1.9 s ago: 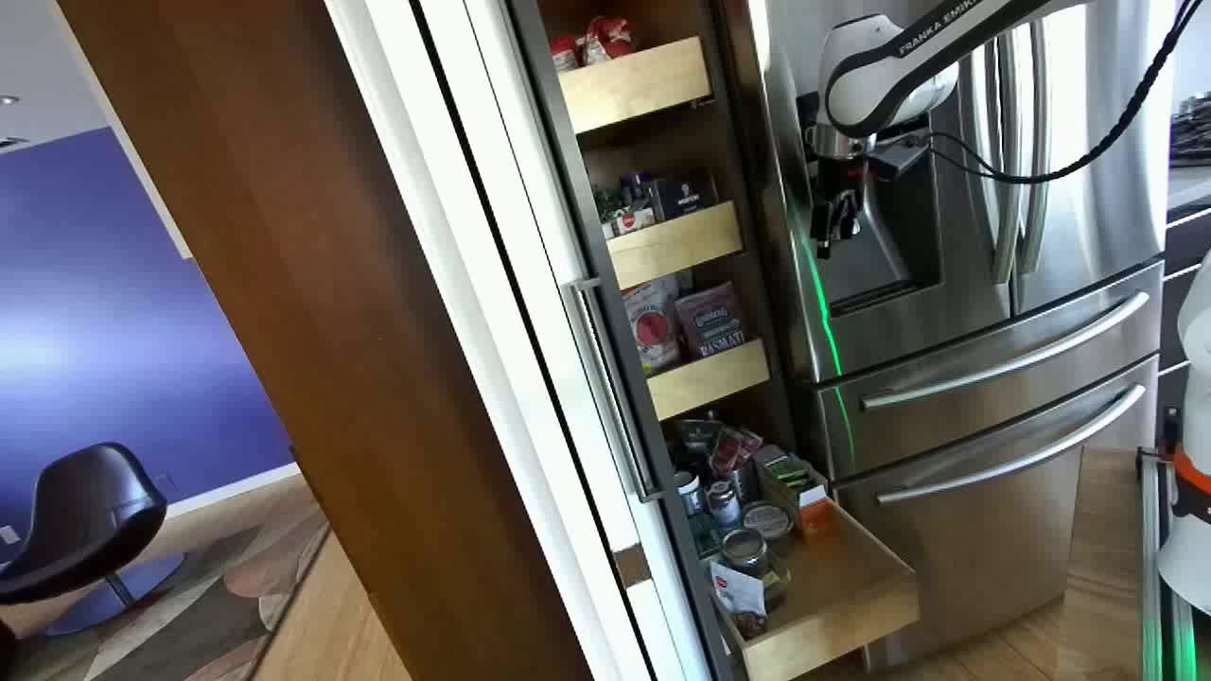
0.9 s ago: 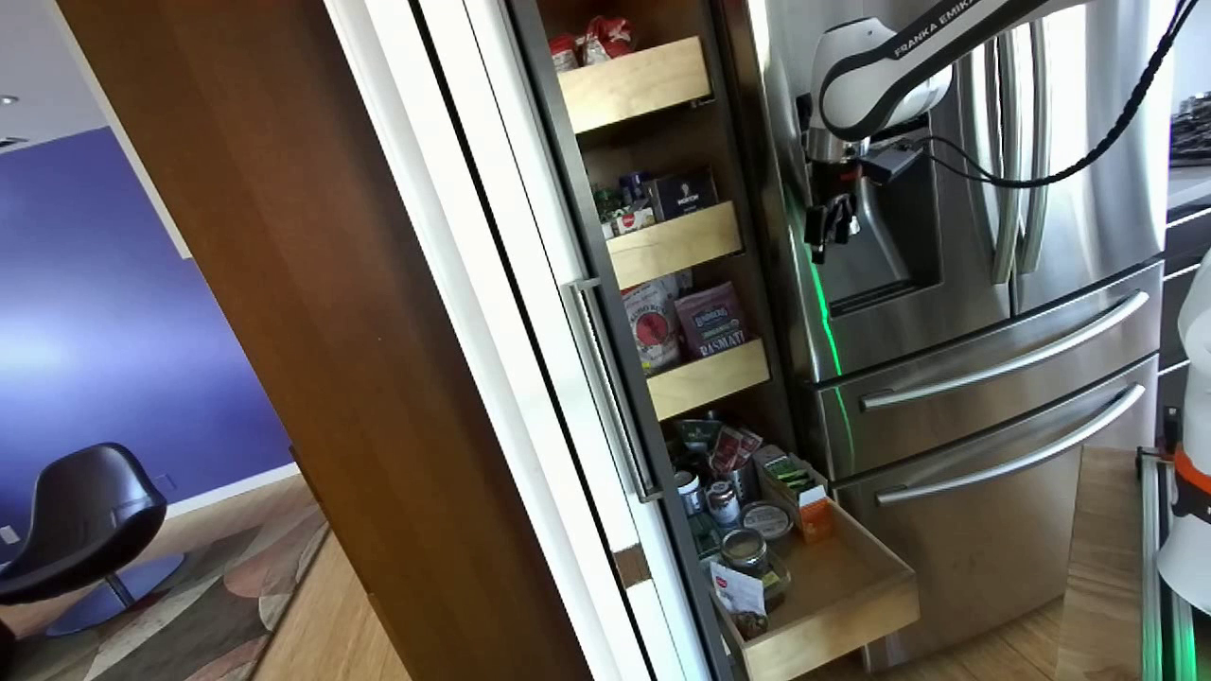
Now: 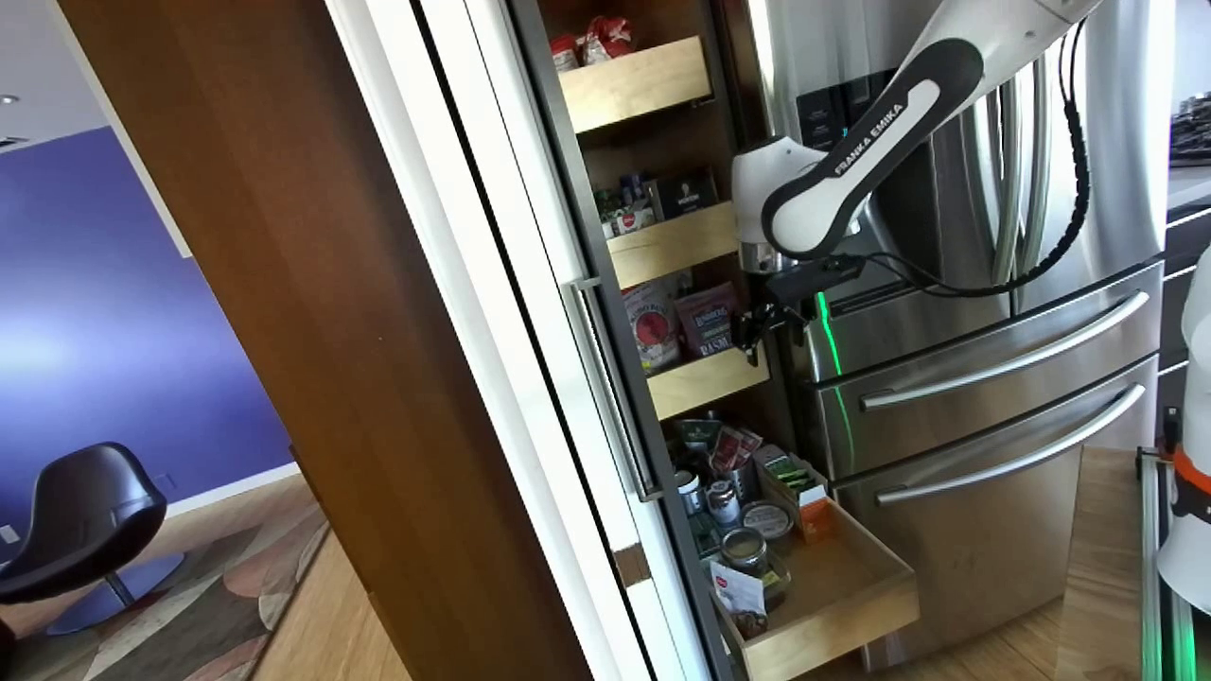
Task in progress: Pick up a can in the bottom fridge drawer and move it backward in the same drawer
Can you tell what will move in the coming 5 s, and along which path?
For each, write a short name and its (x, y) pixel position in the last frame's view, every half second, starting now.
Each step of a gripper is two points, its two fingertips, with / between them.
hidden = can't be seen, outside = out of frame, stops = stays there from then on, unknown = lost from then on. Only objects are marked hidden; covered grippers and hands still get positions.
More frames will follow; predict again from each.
gripper: (798, 343)/(757, 362) (780, 386)/(743, 407) (777, 393)/(740, 414) (780, 438)/(745, 458) (770, 460)/(737, 479) (760, 469)/(728, 488) (750, 478)/(720, 496) (738, 484)/(709, 502) (729, 488)/(701, 506) (728, 494)/(706, 507) (729, 478)/(706, 491)

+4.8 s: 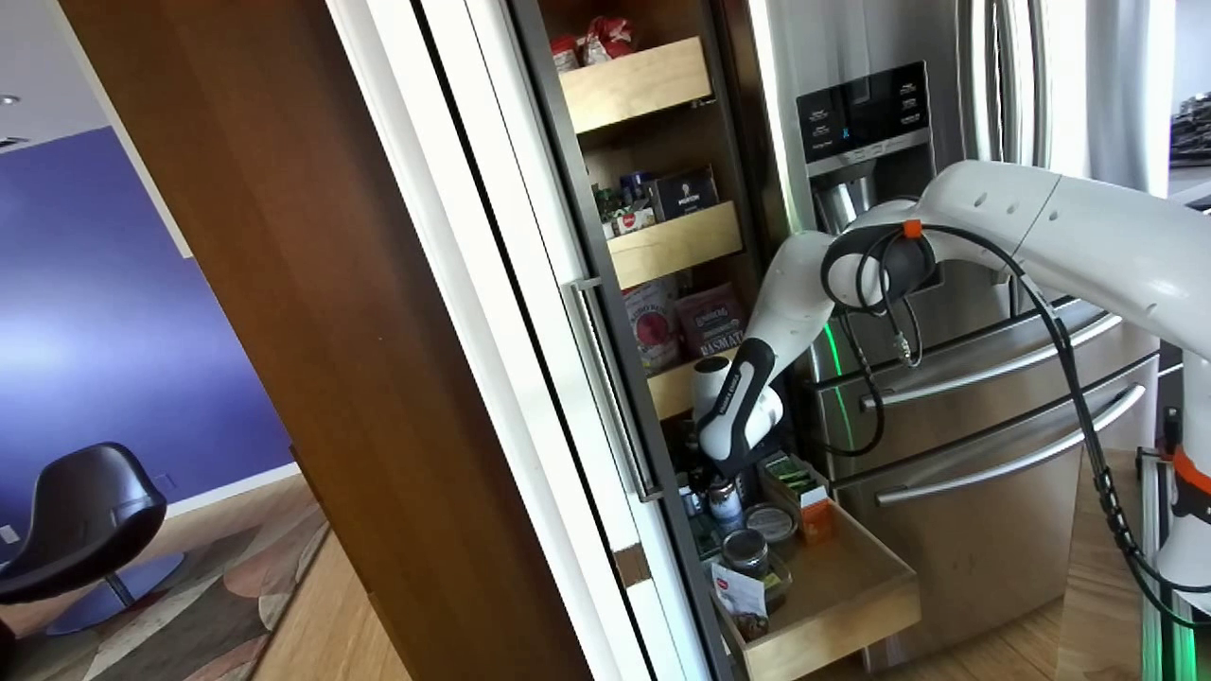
white and blue can: (729, 513) (730, 490) (747, 487) (766, 485) (813, 492) (825, 504) (829, 518) (829, 536) (824, 548) (823, 555) (821, 562)
light wooden drawer: (789, 562) (794, 567) (800, 574) (806, 580) stops
gripper: (730, 487)/(708, 500) (733, 465)/(709, 478) (749, 452)/(724, 465) (760, 455)/(735, 468) (811, 463)/(784, 479) (827, 462)/(799, 478) (829, 488)/(802, 505) (828, 505)/(801, 521) (826, 520)/(799, 536) (826, 527)/(799, 542) (823, 533)/(796, 548)

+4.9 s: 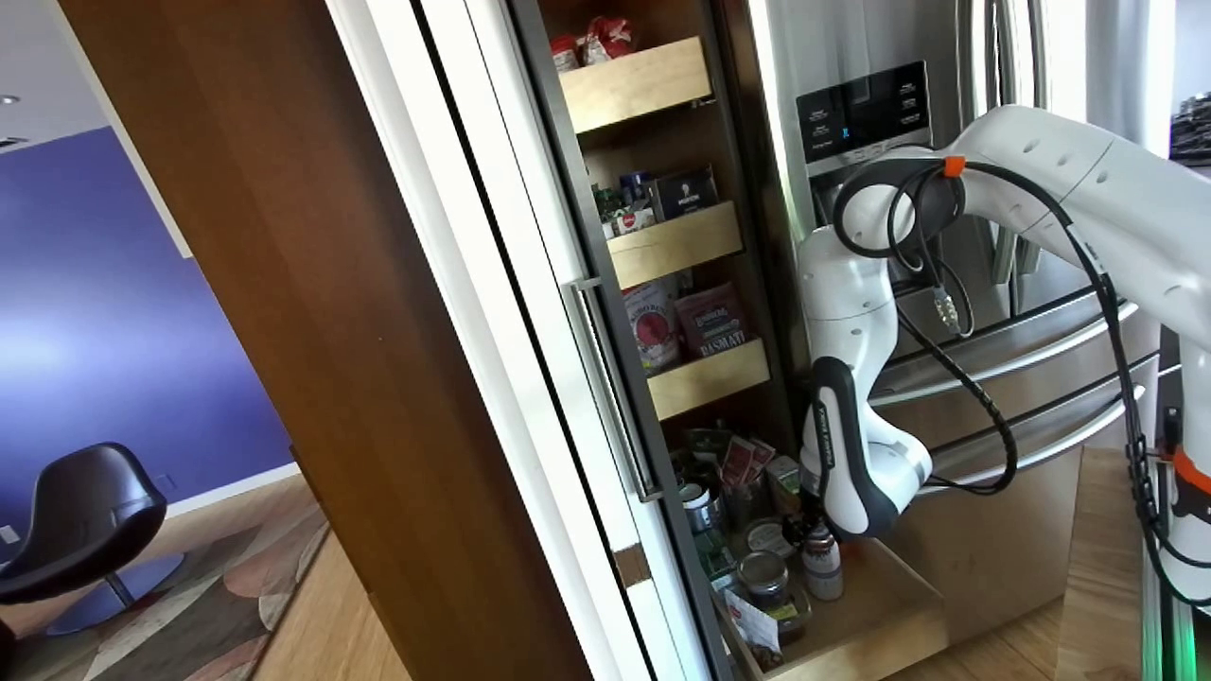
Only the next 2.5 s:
gripper: (825, 534)/(798, 548) (826, 532)/(792, 551) (825, 517)/(790, 536) (837, 494)/(802, 514) (855, 471)/(823, 496) (836, 422)/(804, 449)

